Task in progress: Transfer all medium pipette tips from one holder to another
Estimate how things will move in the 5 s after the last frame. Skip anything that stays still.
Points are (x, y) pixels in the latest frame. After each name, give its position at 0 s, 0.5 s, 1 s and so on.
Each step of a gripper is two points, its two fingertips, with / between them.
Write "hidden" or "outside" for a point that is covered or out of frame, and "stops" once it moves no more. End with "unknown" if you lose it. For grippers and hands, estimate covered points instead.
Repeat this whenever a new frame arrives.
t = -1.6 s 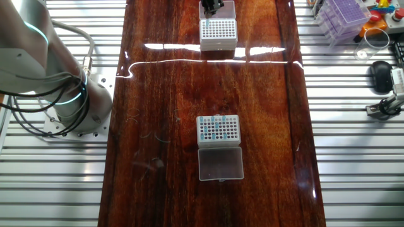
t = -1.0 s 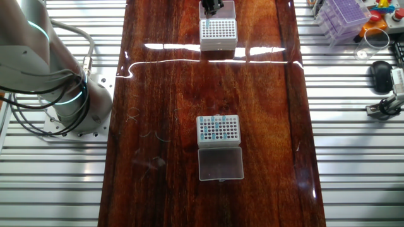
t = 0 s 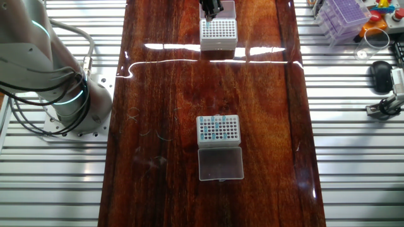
gripper: (209, 19)/(209, 21) (208, 18)/(211, 24) (207, 37)/(212, 44) (208, 50)/(211, 55) (209, 50)/(211, 56) (209, 50)/(211, 55) (212, 70)/(213, 71) (221, 101)/(224, 104) (229, 113)/(234, 119) (229, 114)/(233, 119) (225, 114)/(229, 119)

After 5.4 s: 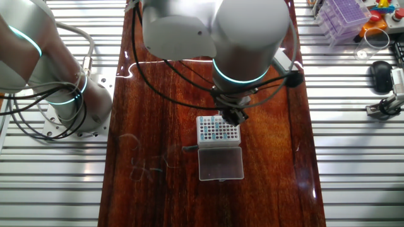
blue pipette tip: (223, 119) (223, 119) (225, 118) (229, 110) (226, 90) (224, 69) (223, 52) (217, 44) (207, 21) stops
gripper: (223, 114)/(227, 120) (224, 116)/(225, 118) (226, 114)/(227, 116) (231, 104)/(232, 106) (235, 86)/(237, 87) (226, 56)/(226, 57) (224, 47)/(224, 48) (217, 36)/(218, 37) (208, 13)/(209, 14) (207, 12)/(208, 14) (210, 16)/(210, 18)

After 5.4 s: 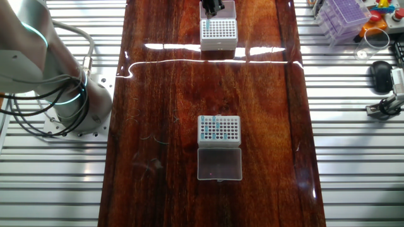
gripper: (209, 16)/(210, 17) (210, 18)/(210, 20) (211, 22)/(212, 23) (210, 21)/(213, 28) (205, 42)/(212, 51) (200, 53)/(207, 63) (203, 64)/(209, 74) (211, 95)/(217, 106) (211, 102)/(220, 112) (223, 115)/(231, 126) (226, 127)/(234, 139)

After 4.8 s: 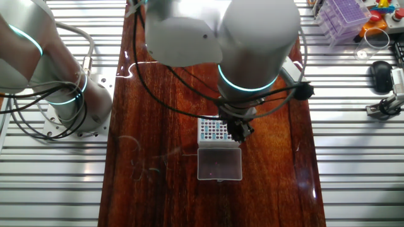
blue pipette tip: (225, 136) (225, 136) hidden hidden hidden hidden hidden (225, 86) (221, 76) (218, 70) (208, 44)
gripper: (227, 123)/(235, 135) (226, 130)/(234, 141) (227, 135)/(231, 140) (225, 135)/(229, 141) (227, 137)/(228, 139) (226, 129)/(228, 131) (231, 112)/(232, 114) (225, 79)/(226, 80) (222, 70)/(222, 71) (218, 66)/(219, 67) (208, 38)/(209, 39)

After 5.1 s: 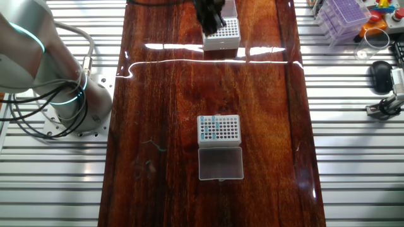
blue pipette tip: (206, 38) (206, 32) (209, 29) stops
gripper: (207, 33)/(208, 35) (206, 26)/(207, 27) (209, 22)/(209, 24) stops

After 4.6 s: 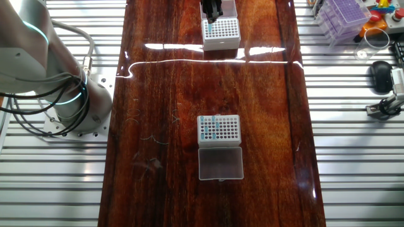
gripper: (210, 21)/(211, 22) (209, 22)/(210, 24) (209, 22)/(210, 24) (210, 24)/(210, 25) (211, 27)/(211, 28) (211, 27)/(214, 35) (213, 51)/(215, 57) (204, 80)/(208, 86) (203, 87)/(206, 93) (205, 109)/(207, 115) (217, 127)/(220, 133)

